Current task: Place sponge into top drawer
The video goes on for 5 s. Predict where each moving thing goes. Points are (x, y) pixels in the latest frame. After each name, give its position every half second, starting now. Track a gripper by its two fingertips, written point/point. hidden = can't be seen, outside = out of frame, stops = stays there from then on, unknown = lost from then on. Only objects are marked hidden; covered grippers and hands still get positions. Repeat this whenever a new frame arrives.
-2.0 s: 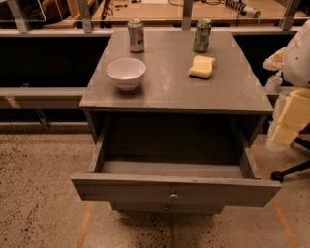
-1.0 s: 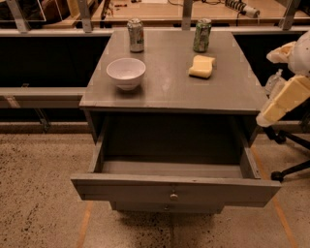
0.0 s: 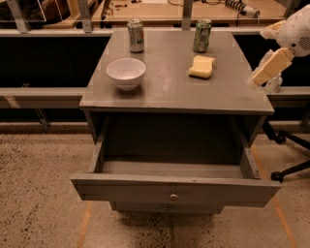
robot gripper: (261, 33)/(250, 84) (255, 33)/(249, 85) (242, 32)/(252, 87) (236, 27)/(255, 83) (231, 22)/(258, 79) (225, 18)/(260, 76) (218, 15)/(258, 73) (212, 24)/(255, 77) (204, 31)/(250, 76) (193, 37)/(243, 73) (183, 43)/(235, 70)

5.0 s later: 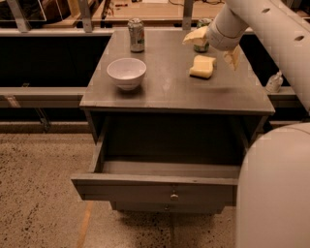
yellow sponge: (202, 67) (202, 67) (201, 67) (201, 67) (206, 66) (210, 66) (207, 65) (205, 67) (204, 74) (201, 90) (198, 107)
robot gripper: (183, 43)/(235, 70) (178, 50)/(231, 70) (180, 59)/(219, 73) (186, 67)/(211, 76) (193, 66)/(213, 75) (200, 66)/(216, 74) (199, 63)/(213, 73) (198, 63)/(210, 75) (196, 65)/(208, 80) (194, 77)/(204, 94) (192, 90)/(200, 108)

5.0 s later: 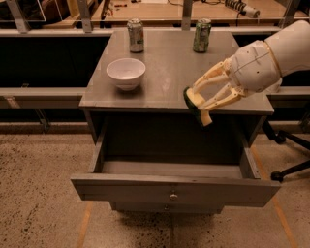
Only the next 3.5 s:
yellow sponge: (198, 107) (195, 122) (193, 138) (189, 148) (186, 147) (177, 163) (174, 168) (174, 168)
robot gripper: (192, 90)/(200, 108) (188, 108)/(196, 125) (185, 125)/(191, 141) (181, 137)/(187, 152) (176, 136)/(182, 151) (175, 120)/(190, 166) (176, 119)/(189, 163) (187, 118)/(190, 135)

